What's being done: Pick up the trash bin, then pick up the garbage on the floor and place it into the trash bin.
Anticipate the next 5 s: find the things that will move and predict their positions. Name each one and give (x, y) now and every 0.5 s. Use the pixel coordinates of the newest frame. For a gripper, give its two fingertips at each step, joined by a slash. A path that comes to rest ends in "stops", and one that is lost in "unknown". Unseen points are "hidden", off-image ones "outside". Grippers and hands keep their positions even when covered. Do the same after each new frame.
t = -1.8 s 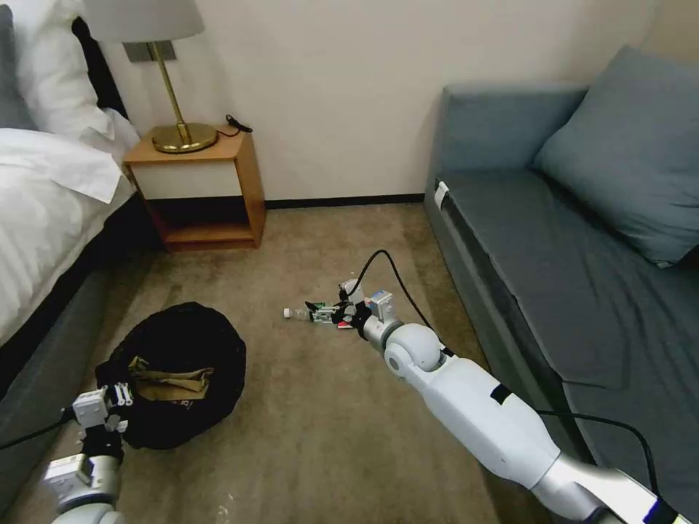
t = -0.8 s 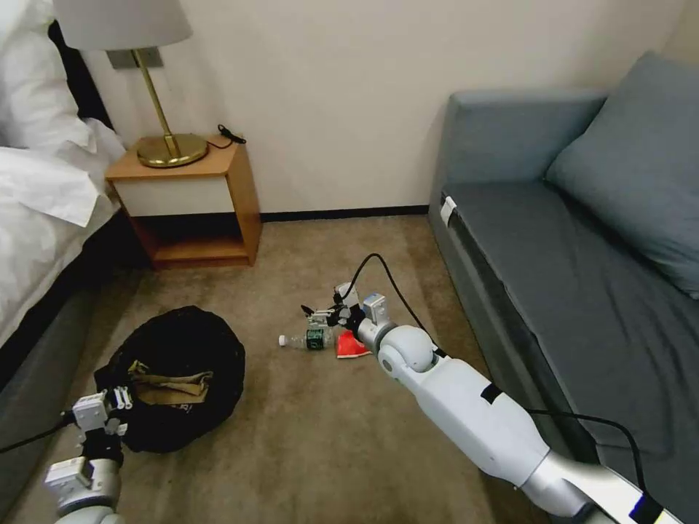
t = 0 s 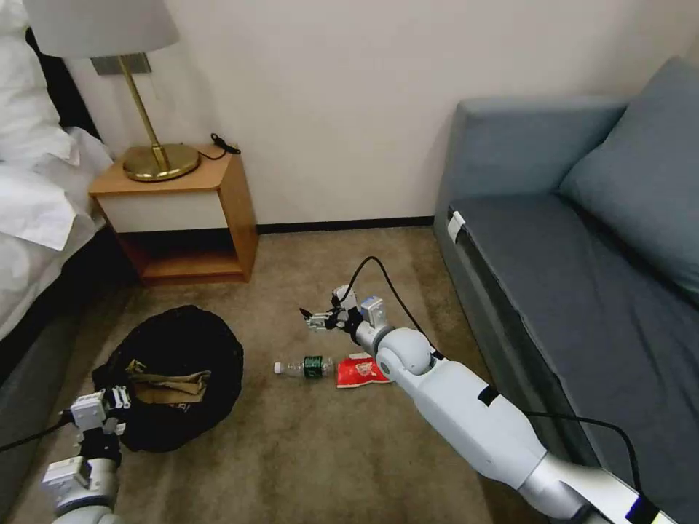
trash bin with black liner: (170, 379) (169, 378) (167, 377) (163, 380) (158, 383) (157, 383) (156, 382) (157, 383) (154, 385) (154, 386) (162, 382)
clear plastic bottle with green label: (305, 368) (302, 382) (301, 389) (301, 389) (301, 389) (301, 389) (301, 389) (299, 392) (296, 393) (290, 380) (247, 374)
red and white wrapper: (364, 371) (365, 386) (365, 392) stops
robot's left gripper: (117, 367)/(121, 366) (116, 365)/(119, 364) (113, 364)/(117, 363) (106, 368)/(109, 367) (103, 371)/(107, 370) (102, 373)/(106, 372) (101, 371)/(104, 370) (102, 371)/(105, 370) (99, 374)/(102, 373) (97, 375)/(101, 374) (112, 369)/(115, 368)
robot's right gripper: (334, 291)/(301, 309) (332, 293)/(300, 311) (317, 304)/(287, 325) (311, 333)/(290, 362) (298, 367)/(283, 403) (301, 374)/(288, 411) (303, 375)/(292, 410) (306, 381)/(297, 408) (301, 391)/(297, 401) (307, 361)/(304, 368) (273, 307)/(267, 313)

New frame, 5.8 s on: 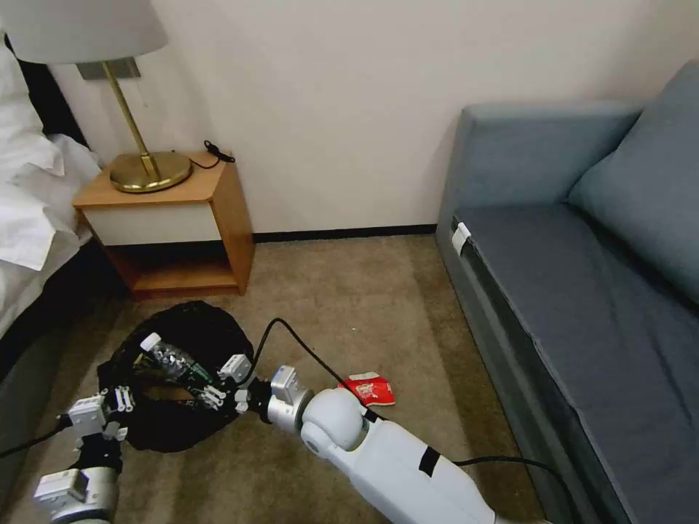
trash bin with black liner: (176, 377) (176, 382) (177, 388) (173, 390) (171, 391) (169, 392) (170, 391) (170, 392) (171, 392) (174, 392) (179, 390)
clear plastic bottle with green label: (178, 366) (192, 371) (206, 377) (204, 380) (202, 381) (200, 381) (202, 380) (202, 380) (203, 380) (204, 381) hidden
red and white wrapper: (365, 392) (365, 392) (365, 392) (365, 392) (365, 392) (365, 392) (362, 393) (348, 397) (330, 390) (292, 380) (227, 378)
robot's left gripper: (121, 365)/(125, 364) (125, 372)/(129, 371) (126, 375)/(129, 374) (117, 379)/(121, 378) (117, 379)/(121, 378) (114, 380)/(117, 379) (114, 380)/(118, 379) (115, 381)/(119, 380) (116, 381)/(120, 380) (122, 382)/(126, 381) (126, 382)/(130, 381)
robot's right gripper: (196, 371)/(188, 381) (208, 362)/(195, 376) (225, 351)/(195, 389) (269, 350)/(245, 393) (333, 351)/(320, 390) (362, 361)/(352, 397) (358, 373)/(353, 394) (345, 391)/(345, 393) (319, 381)/(319, 382) (290, 355)/(290, 355) (217, 342)/(217, 342)

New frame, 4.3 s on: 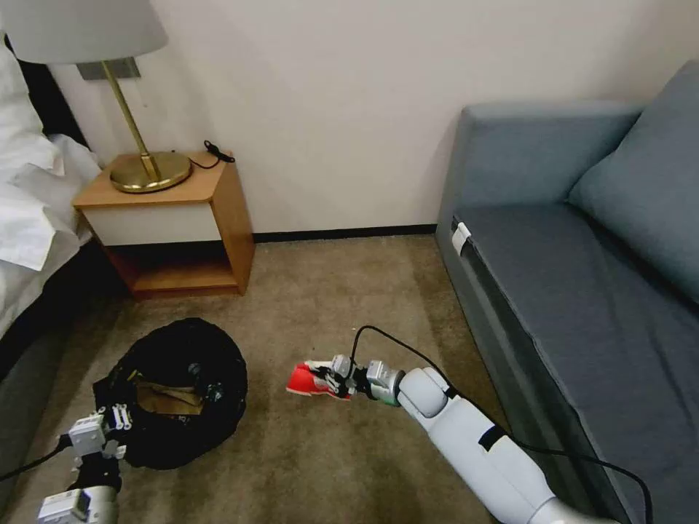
red and white wrapper: (318, 381) (253, 379) (188, 377) (195, 375) (199, 378) (198, 387) (188, 392) (177, 396) (178, 407) stops
robot's left gripper: (118, 382)/(121, 381) (125, 382)/(128, 381) (128, 380)/(131, 379) (128, 378)/(131, 377) (127, 380)/(131, 379) (123, 385)/(127, 384) (97, 397)/(101, 395) (102, 418)/(103, 415) (110, 423)/(112, 421) (102, 427)/(118, 404) (58, 408)/(113, 374)
robot's right gripper: (311, 369)/(311, 369) (242, 337)/(241, 337) (194, 362)/(194, 362) (190, 368)/(184, 376) (205, 353)/(180, 384) (247, 307)/(206, 344) (318, 283)/(280, 308) (333, 284)/(295, 308) (339, 286)/(302, 309) (347, 288)/(309, 311) (369, 288)/(329, 309)

